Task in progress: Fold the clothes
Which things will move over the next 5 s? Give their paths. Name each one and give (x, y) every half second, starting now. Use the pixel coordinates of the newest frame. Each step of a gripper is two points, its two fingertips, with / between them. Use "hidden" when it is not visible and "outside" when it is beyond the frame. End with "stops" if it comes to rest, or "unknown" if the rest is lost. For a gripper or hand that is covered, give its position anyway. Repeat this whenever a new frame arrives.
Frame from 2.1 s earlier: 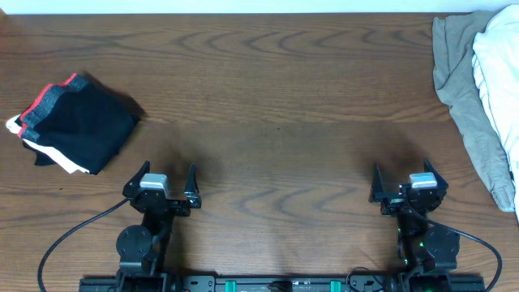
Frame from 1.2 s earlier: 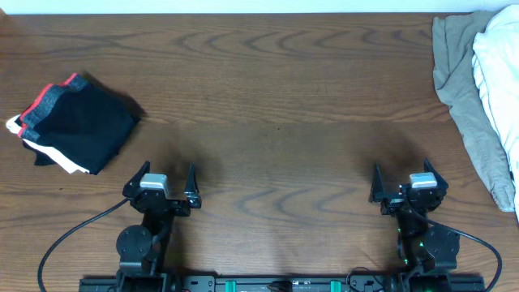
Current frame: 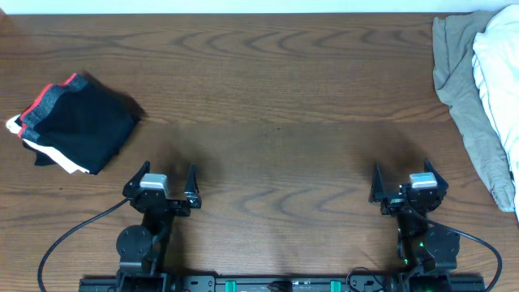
white t-shirt: (501, 79) (501, 79) (501, 79) (501, 79) (501, 79) (501, 79) (501, 79) (501, 79) (501, 79) (501, 79) (500, 91)
robot's left gripper: (151, 162)/(193, 165) (152, 164)/(193, 166) (143, 151)/(188, 151) (147, 158)/(190, 156) (147, 158)/(191, 156) (147, 156)/(191, 154) (147, 151)/(190, 150) stops
robot's right gripper: (376, 164)/(422, 160) (375, 165)/(418, 164) (384, 152)/(430, 155) (400, 117)/(448, 124) outside outside outside outside (517, 125)/outside outside outside

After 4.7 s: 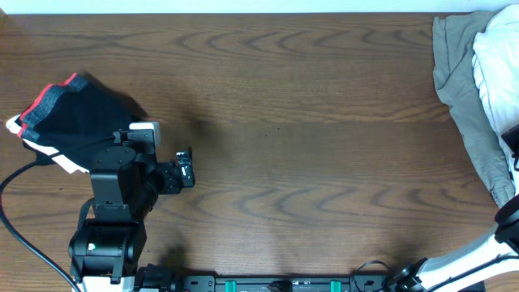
white t-shirt: (501, 79) (500, 99) (448, 115) (399, 128) (368, 133) (365, 134) (365, 134) (365, 134) (365, 134) (362, 131) (345, 118)
gray garment: (476, 95) (476, 95) (477, 98) (477, 101) (470, 102) stops
robot's left gripper: (147, 149)/(190, 147) (147, 149)/(190, 147) (147, 149)/(190, 147) (147, 149)/(190, 147) (147, 149)/(190, 147) (188, 149)/(225, 150) (262, 180)/(296, 179) (291, 185)/(321, 186) (308, 186)/(312, 186) (291, 177)/(292, 177) (192, 129)/(193, 128)
robot's right gripper: outside (480, 96)/(480, 96) (357, 108)/(357, 108) (278, 104)/(278, 104) (246, 106)/(271, 95) (384, 102)/(407, 106) (415, 121)/(438, 130) stops

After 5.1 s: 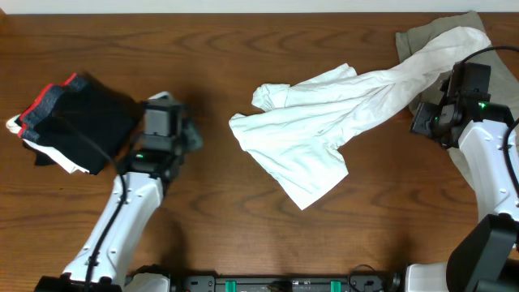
white t-shirt: (341, 114) (341, 114) (341, 114) (341, 114) (341, 113) (342, 112) (342, 112) (342, 112) (337, 113) (311, 119) (300, 121)
gray garment: (465, 104) (465, 104) (465, 104) (465, 104) (465, 104) (465, 105) (465, 105) (465, 105) (462, 106) (451, 111) (446, 113)
robot's left gripper: (182, 130)/(183, 130) (219, 155)/(242, 149) (236, 156)/(258, 149) (251, 152)/(252, 152) (231, 150)/(232, 150) (198, 155)/(209, 150) (227, 153)/(244, 147) (250, 152)/(263, 148) (251, 157)/(252, 156) (204, 158)/(205, 158) (198, 161)/(198, 160)
robot's right gripper: (416, 122)/(441, 131) (414, 124)/(439, 133) (414, 126)/(439, 134) (414, 126)/(439, 135) (415, 127)/(441, 135) (418, 127)/(443, 136) (417, 129)/(443, 138) (417, 130)/(443, 139) (417, 130)/(443, 139) (421, 126)/(446, 134) (419, 123)/(419, 123)

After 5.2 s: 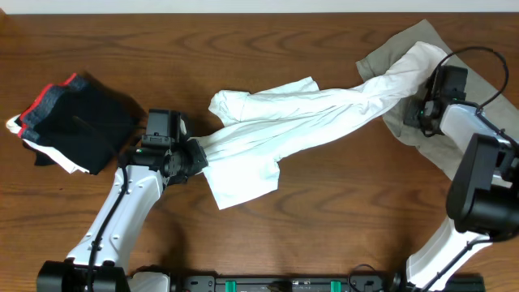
white t-shirt: (300, 121) (304, 122) (305, 126) (306, 129) (306, 129) (306, 129) (318, 138) (326, 142) stops
gray garment: (446, 113) (464, 97) (473, 99) (478, 101) stops
robot's right gripper: (418, 115)/(418, 115) (462, 111)/(462, 111) (497, 123)/(506, 131) (501, 85)/(516, 94) (421, 109)/(443, 111) (415, 115)/(415, 115) (444, 108)/(444, 108) (460, 92)/(460, 92) (410, 85)/(448, 97) (402, 127)/(436, 136) (395, 140)/(424, 147)

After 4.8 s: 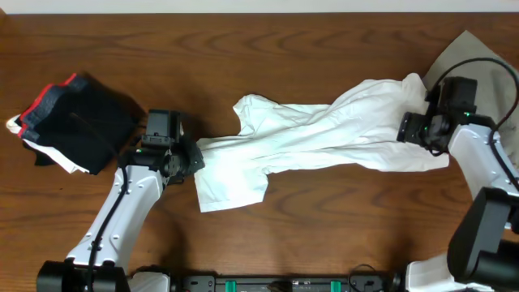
white t-shirt: (327, 139) (325, 140) (316, 145) (310, 144) (306, 143) (303, 145) (313, 135) (302, 164) (311, 152) (315, 148) (315, 148)
robot's left gripper: (191, 161)/(192, 160) (191, 161)/(192, 161) (191, 161)/(192, 160) (191, 161)/(192, 160) (191, 160)/(192, 160) (191, 163)/(191, 163) (176, 145)/(177, 145) (166, 139)/(167, 139) (189, 114)/(189, 114) (194, 124)/(195, 124) (194, 134)/(195, 134)
robot's right gripper: (400, 132)/(430, 139) (408, 148)/(409, 148) (418, 156)/(419, 156) (407, 144)/(429, 151) (400, 152)/(417, 157) (398, 162)/(398, 162) (442, 133)/(442, 133) (443, 164)/(443, 164) (409, 124)/(416, 126) (401, 133)/(414, 138) (414, 128)/(423, 131)

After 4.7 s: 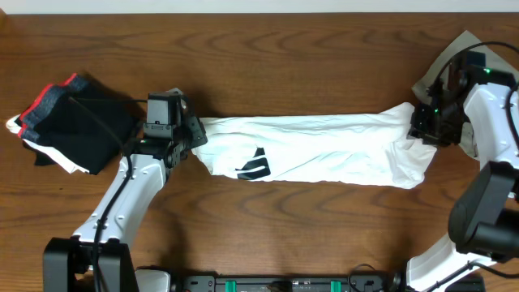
white t-shirt: (315, 148) (315, 148) (315, 148) (315, 148) (316, 148) (319, 148) (318, 147) (318, 147) (317, 146) (315, 141) (312, 128)
robot's left gripper: (194, 128)/(195, 128) (194, 135)/(195, 134) (194, 136)/(195, 136) (194, 136)/(195, 136) (194, 136)/(195, 136) (194, 138)/(195, 137) (194, 138)/(194, 138) (194, 138)/(194, 138) (191, 121)/(191, 121) (185, 114)/(185, 114) (175, 104)/(176, 103)
robot's right gripper: (409, 137)/(422, 141) (408, 139)/(417, 141) (441, 162)/(449, 166) (419, 148)/(427, 152) (407, 121)/(415, 124) (397, 100)/(407, 103) (427, 112)/(440, 117) (404, 137)/(417, 141) (388, 127)/(399, 130) (392, 128)/(392, 128) (406, 114)/(406, 114)

